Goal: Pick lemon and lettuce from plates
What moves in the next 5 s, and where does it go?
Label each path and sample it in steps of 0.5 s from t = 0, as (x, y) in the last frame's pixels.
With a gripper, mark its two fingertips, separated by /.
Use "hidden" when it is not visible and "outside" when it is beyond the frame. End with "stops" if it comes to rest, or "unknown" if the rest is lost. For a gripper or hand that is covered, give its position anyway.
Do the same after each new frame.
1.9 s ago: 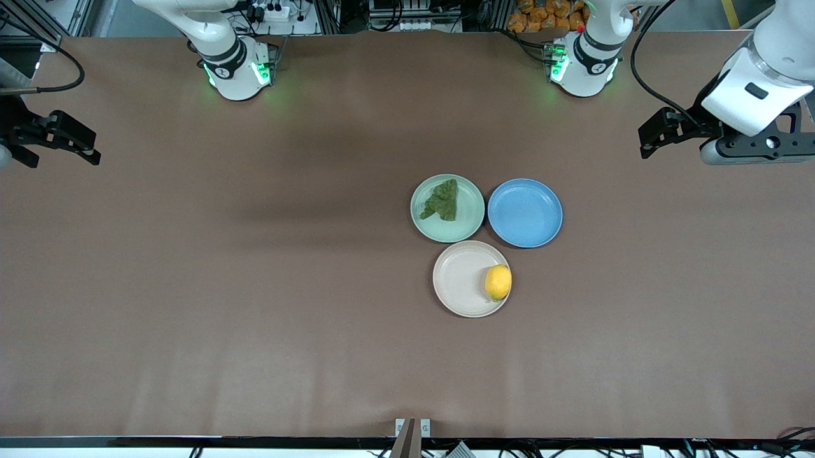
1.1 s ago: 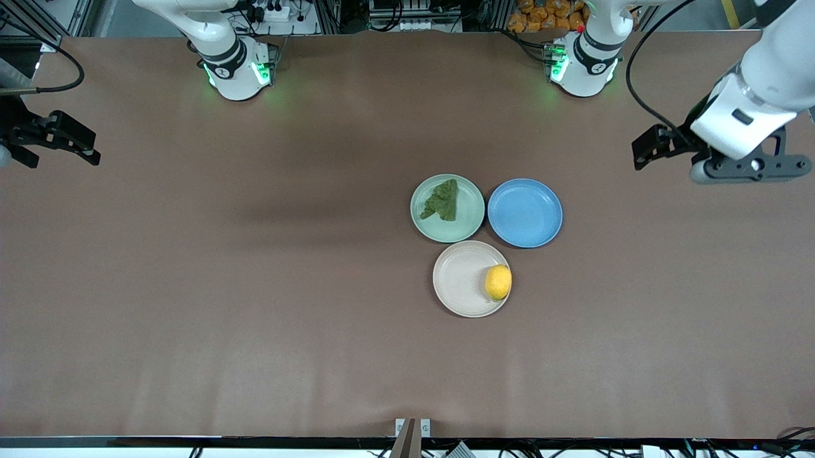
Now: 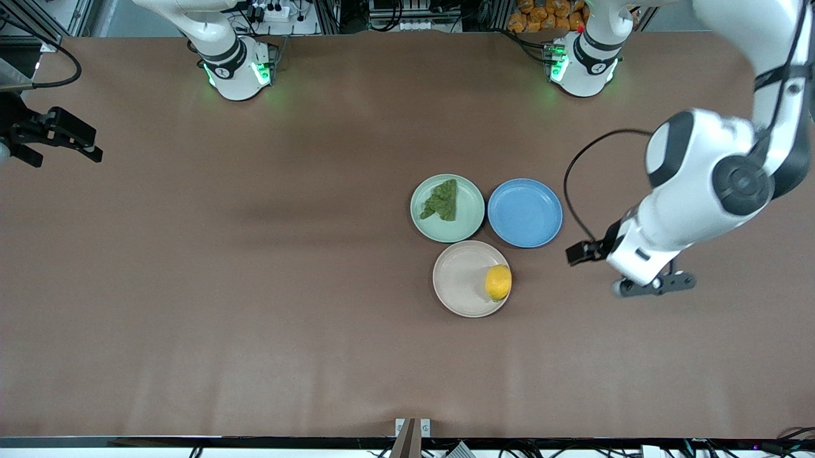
yellow lemon: (498, 282) (498, 282) (498, 282) (498, 282) (498, 282) hidden hidden hidden (576, 290) (581, 287) (589, 284)
green lettuce leaf: (441, 201) (441, 201) (441, 201) (441, 201) (441, 201) (441, 201) (441, 201) (441, 201) (441, 201) (392, 211) (319, 226)
robot's left gripper: (573, 262)/(614, 257) (531, 299)/(566, 288) (500, 301)/(534, 293) (478, 295)/(512, 289) (481, 293)/(516, 291) (473, 285)/(507, 285) (482, 285)/(505, 285) (501, 292)/(525, 290) (548, 299)/(572, 293) (592, 297)/(616, 292) (585, 290)/(608, 285)
robot's right gripper: (43, 162)/(98, 157) (53, 158)/(107, 154) (75, 160)/(128, 153) (121, 167)/(172, 161) (276, 193)/(320, 195) (379, 198)/(413, 205) (419, 190)/(444, 198) (426, 196)/(450, 205) (431, 205)/(443, 208) (430, 211)/(431, 211) (386, 219)/(387, 219)

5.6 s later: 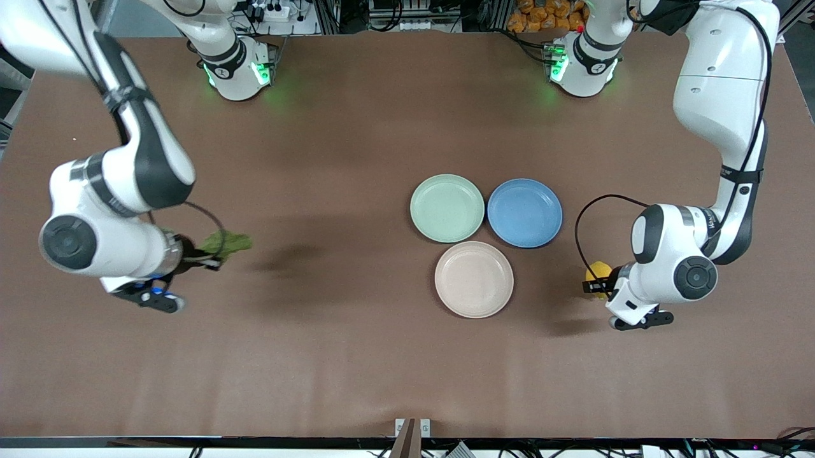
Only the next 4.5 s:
green lettuce leaf: (225, 246) (212, 269) (222, 277) stops
robot's left gripper: (589, 287)/(612, 283) (591, 288)/(625, 282) (600, 260)/(634, 253) (611, 230)/(647, 223) (627, 215)/(666, 207) (662, 188)/(707, 180) (685, 167)/(737, 162) (687, 157)/(741, 154) stops
robot's right gripper: (209, 258)/(210, 258) (195, 277)/(196, 277) (173, 271)/(196, 277) (145, 249)/(185, 258) (107, 217)/(152, 226) (25, 193)/(80, 196) (11, 181)/(71, 180) (44, 174)/(98, 170) (30, 167)/(85, 162) (23, 170)/(78, 166)

